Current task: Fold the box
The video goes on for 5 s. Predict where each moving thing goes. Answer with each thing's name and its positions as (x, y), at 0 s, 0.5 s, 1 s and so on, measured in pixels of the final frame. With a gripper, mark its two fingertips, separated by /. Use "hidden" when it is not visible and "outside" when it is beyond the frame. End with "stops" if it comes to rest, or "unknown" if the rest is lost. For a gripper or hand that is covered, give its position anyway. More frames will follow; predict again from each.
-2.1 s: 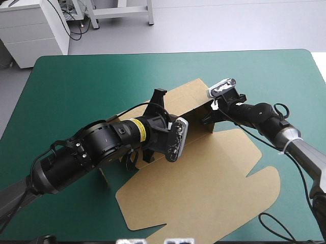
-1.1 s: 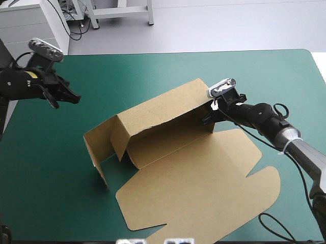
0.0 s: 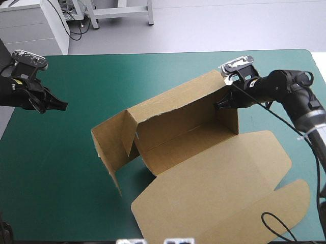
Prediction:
brown cardboard box: (205, 167) (197, 163) (188, 155) (185, 153) (183, 154) (185, 154) (196, 122) (207, 108) stops
left gripper: (41, 90)/(44, 94) (43, 89)/(46, 92) (45, 88)/(49, 91) (46, 88)/(49, 91) (46, 88)/(49, 91) (46, 89)/(49, 92) (40, 90)/(43, 93) (35, 90)/(38, 93) (67, 88)/(68, 91) (98, 85)/(99, 88) (121, 82)/(121, 85)
right gripper: (223, 104)/(226, 103) (218, 99)/(222, 98) (210, 91)/(214, 90) (206, 93)/(210, 92) (206, 102)/(210, 101) (208, 103)/(212, 101) (235, 73)/(239, 71) (256, 59)/(260, 58) (254, 59)/(259, 58) stops

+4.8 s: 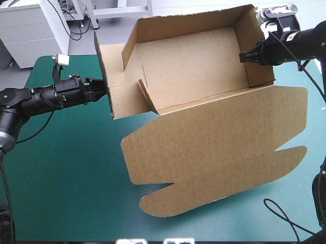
brown cardboard box: (207, 108) (209, 107) (204, 117) (202, 113) (198, 109) (190, 106) (181, 116) (182, 142) (177, 150) stops
left gripper: (114, 84)/(114, 87) (127, 80)/(127, 83) (137, 77)/(137, 81) (138, 72)/(142, 76) (137, 69)/(144, 71) (131, 73)/(139, 70) (123, 77)/(128, 77) (130, 100)/(134, 101) (128, 107)/(133, 107) (124, 109)/(137, 114) (119, 108)/(140, 116)
right gripper: (253, 59)/(257, 57) (252, 59)/(257, 57) (238, 63)/(242, 62) (238, 60)/(242, 59) (235, 57)/(240, 56) (226, 58)/(231, 57) (221, 67)/(225, 66) (215, 94)/(219, 93) (209, 105)/(213, 104) (199, 107)/(215, 103) (191, 107)/(218, 101)

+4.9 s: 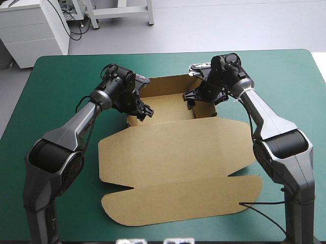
brown cardboard box: (177, 151) (177, 151) (177, 151) (178, 152) (181, 155) (207, 148) (247, 134) (288, 121) (286, 126) stops
left gripper: (120, 110)/(141, 120) (113, 92)/(133, 91) (89, 90)/(109, 86) (61, 121)/(81, 123) (63, 167)/(81, 170) (64, 185)/(82, 189) (64, 185)/(82, 189) (65, 185)/(82, 189) (65, 185)/(82, 189) (65, 184)/(83, 187) (56, 174)/(82, 180)
right gripper: (191, 108)/(217, 103) (196, 98)/(221, 92) (199, 92)/(223, 86) (200, 96)/(220, 91) (202, 104)/(211, 101) (232, 102)/(235, 101) (279, 95)/(281, 95) (325, 87)/(325, 88) (321, 85)/(325, 91) (323, 64)/(325, 71) (288, 73)/(301, 73)

